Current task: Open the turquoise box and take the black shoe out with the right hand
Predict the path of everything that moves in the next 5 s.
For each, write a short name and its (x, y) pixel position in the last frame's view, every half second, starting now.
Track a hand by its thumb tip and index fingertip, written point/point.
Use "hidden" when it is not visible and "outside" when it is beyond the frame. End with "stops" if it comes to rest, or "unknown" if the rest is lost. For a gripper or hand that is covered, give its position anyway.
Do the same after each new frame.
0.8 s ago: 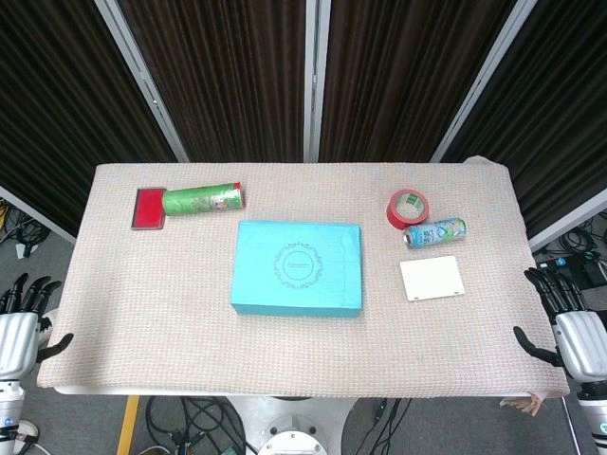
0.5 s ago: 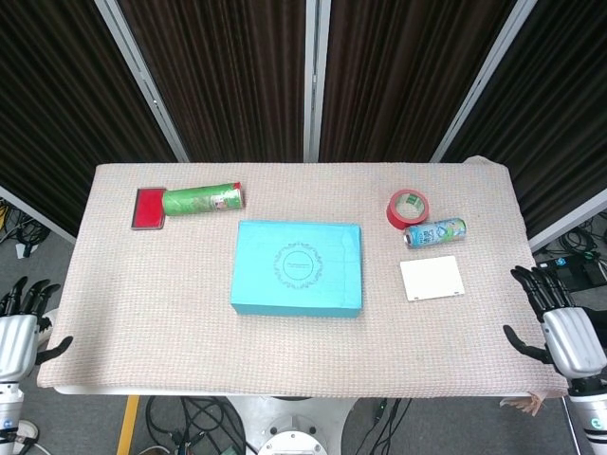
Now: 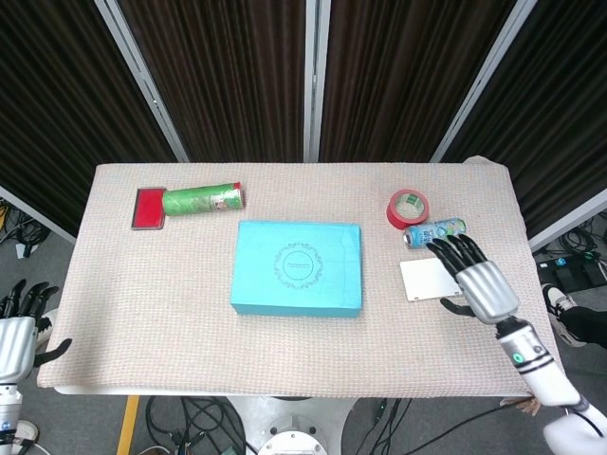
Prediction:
turquoise box: (297, 268) (297, 268) (287, 269) (281, 268) (288, 261) (292, 238) (293, 229) stops
black shoe: hidden hidden hidden hidden (296, 272) (299, 269) (299, 268) (299, 267) (299, 267) (294, 266) (289, 256)
left hand: (70, 340)/(58, 288) (64, 344)/(50, 292) (65, 344)/(52, 292) (67, 344)/(53, 292) (67, 341)/(55, 289) (64, 334)/(54, 281) (67, 326)/(59, 273) (83, 318)/(79, 264) (88, 323)/(83, 270) (84, 329)/(76, 277) (79, 331)/(70, 279)
right hand: (441, 300)/(427, 246) (381, 271)/(352, 225) (362, 271)/(336, 237) (350, 268)/(326, 243) (365, 249)/(345, 220) (357, 213)/(365, 178) (356, 193)/(389, 144) (358, 243)/(367, 176) (338, 278)/(314, 224) (318, 278)/(290, 242) (312, 261)/(292, 231)

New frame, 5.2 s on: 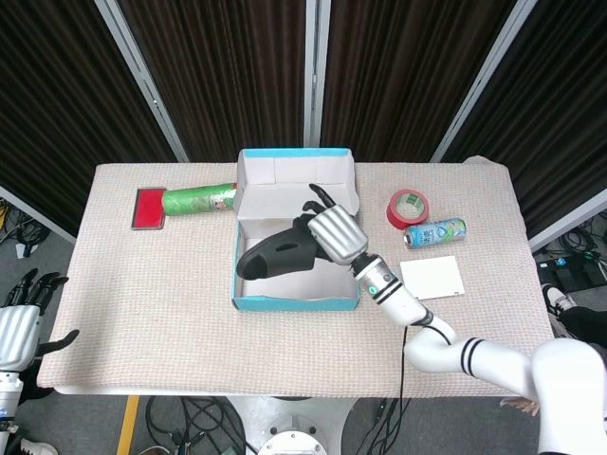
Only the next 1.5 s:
black shoe: (288, 250) (387, 316) (391, 329) (386, 318)
right hand: (313, 254)/(295, 222) (414, 319)/(387, 285) (414, 328)/(387, 293) (420, 316)/(389, 258)

